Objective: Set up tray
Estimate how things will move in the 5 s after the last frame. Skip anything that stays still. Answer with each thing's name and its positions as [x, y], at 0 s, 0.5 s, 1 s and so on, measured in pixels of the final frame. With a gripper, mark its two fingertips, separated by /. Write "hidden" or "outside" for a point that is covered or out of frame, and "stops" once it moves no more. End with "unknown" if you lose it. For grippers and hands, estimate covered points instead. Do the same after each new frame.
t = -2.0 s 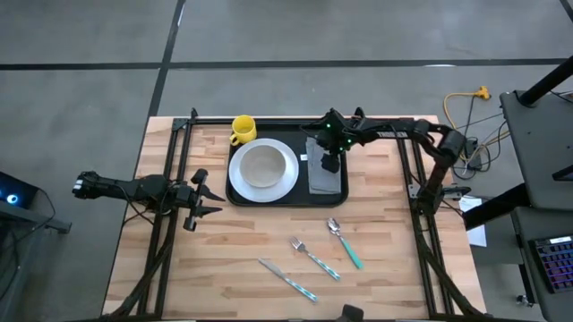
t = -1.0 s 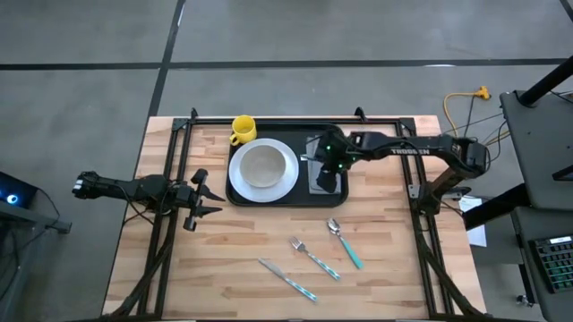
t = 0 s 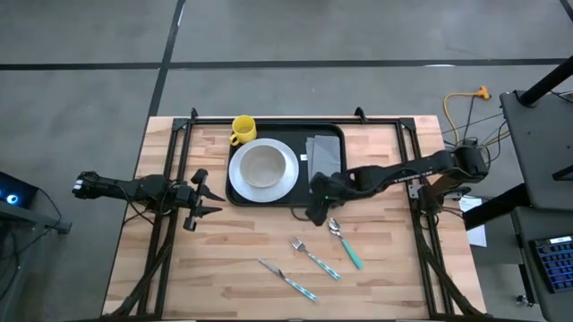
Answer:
robot's right gripper: [309, 207]/[316, 198] [305, 219]/[312, 209] [298, 237]/[304, 226] [305, 251]/[312, 240] [306, 261]/[314, 250] [303, 259]/[311, 248] [311, 260]/[319, 250] [313, 264]/[321, 255] [316, 266]/[323, 258] [322, 264]/[323, 262] [321, 262]/[321, 262]

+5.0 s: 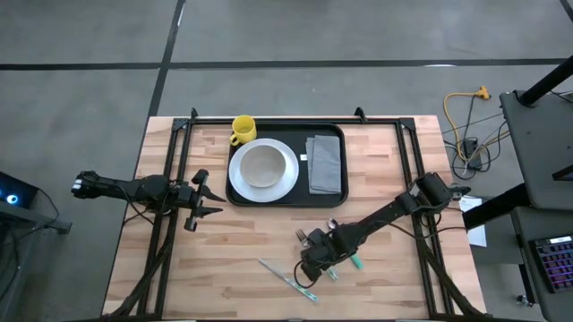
fork with blue dotted handle: [317, 255] [309, 240] [306, 218] [309, 196] [315, 178] [321, 172] [323, 166] stops
robot's right gripper: [321, 262]/[321, 262] [314, 249]/[314, 249] [305, 222]/[306, 222] [313, 205]/[313, 205] [316, 185]/[316, 185] [322, 177]/[323, 177] [324, 171]/[325, 171] stops

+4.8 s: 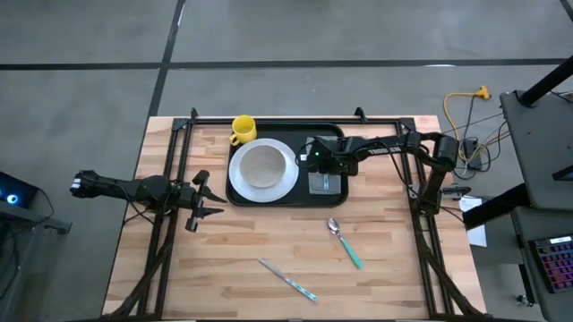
robot's right gripper: [322, 171]/[326, 171] [318, 166]/[321, 166] [308, 171]/[311, 170] [304, 188]/[307, 186] [302, 198]/[304, 196] [306, 209]/[309, 207] [315, 225]/[318, 223] [325, 237]/[328, 234] [330, 245]/[333, 243] stops

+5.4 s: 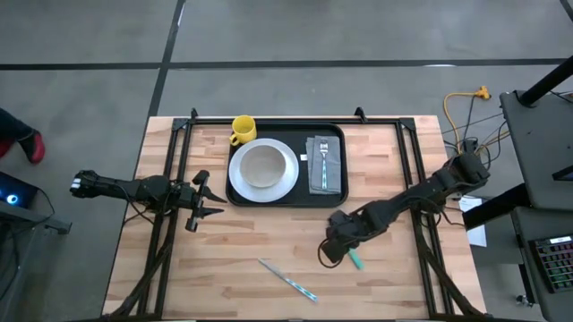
spoon with teal handle: [345, 243] [345, 243] [345, 243] [345, 243] [344, 244] [344, 244] [343, 244] [338, 245] [321, 224] [319, 201] [319, 182]
robot's right gripper: [337, 248]/[339, 246] [340, 247]/[342, 245] [344, 246]/[347, 243] [342, 246]/[345, 245] [343, 247]/[346, 245] [341, 244]/[344, 242] [341, 244]/[343, 243] [337, 245]/[338, 244] [319, 225]/[320, 225] [317, 202]/[318, 201] [319, 182]/[320, 182]

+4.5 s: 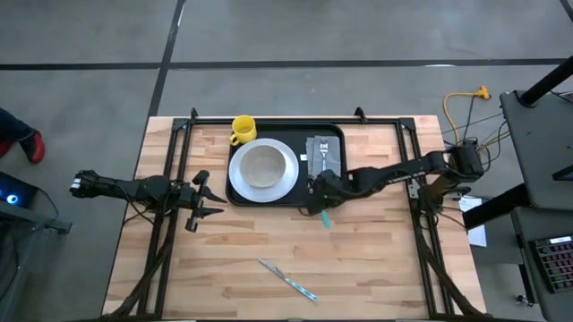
spoon with teal handle: [319, 201] [319, 182] [318, 170] [315, 165] stops
robot's right gripper: [317, 202]/[318, 201] [319, 182]/[320, 182] [314, 171]/[315, 171] [315, 163]/[316, 163] stops

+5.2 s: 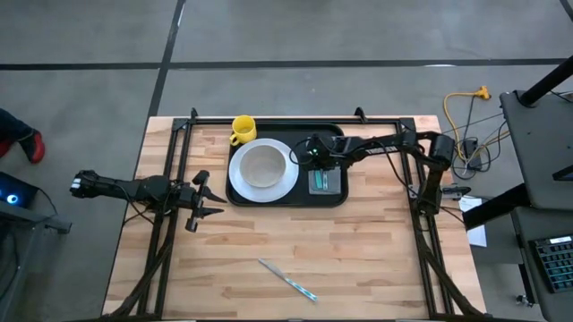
robot's right gripper: [314, 165]/[317, 165] [314, 162]/[317, 162] [309, 164]/[313, 164] [302, 179]/[305, 178] [299, 200]/[302, 199] [300, 218]/[303, 216] [300, 236]/[303, 234] [299, 258]/[301, 255] [294, 269]/[296, 266] [285, 280]/[287, 277] [288, 282]/[290, 278]

